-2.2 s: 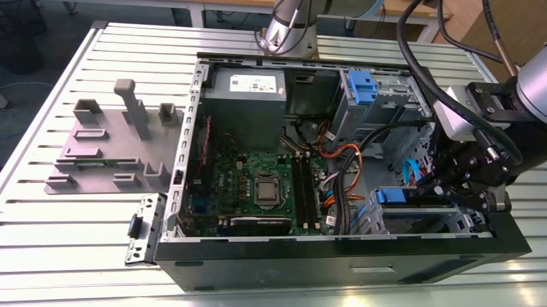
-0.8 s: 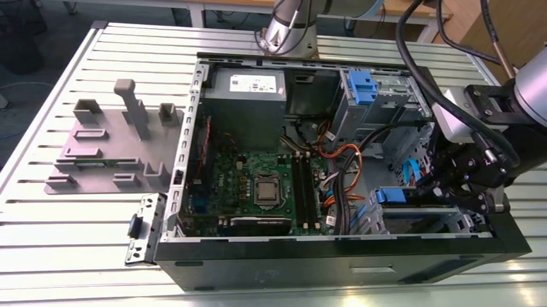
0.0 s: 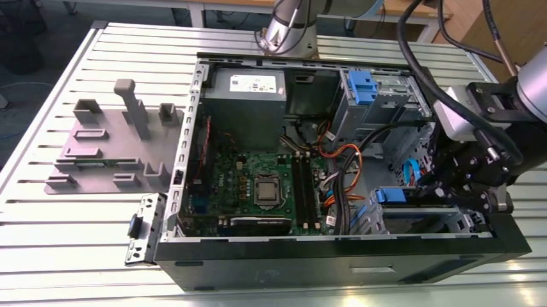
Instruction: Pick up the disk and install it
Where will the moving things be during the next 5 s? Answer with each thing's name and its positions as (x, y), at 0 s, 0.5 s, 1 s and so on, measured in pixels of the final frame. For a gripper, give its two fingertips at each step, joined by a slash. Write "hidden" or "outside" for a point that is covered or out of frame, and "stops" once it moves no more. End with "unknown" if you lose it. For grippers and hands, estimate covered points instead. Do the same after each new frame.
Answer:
gripper: (424, 183)/(428, 193) (429, 178)/(433, 188) (430, 180)/(432, 186) (428, 185)/(429, 185) (426, 186)/(426, 186) (424, 188)/(424, 188) (423, 189)/(424, 189) (425, 188)/(425, 188) (431, 186)/(431, 186) (436, 183)/(436, 183) (444, 177)/(444, 177)

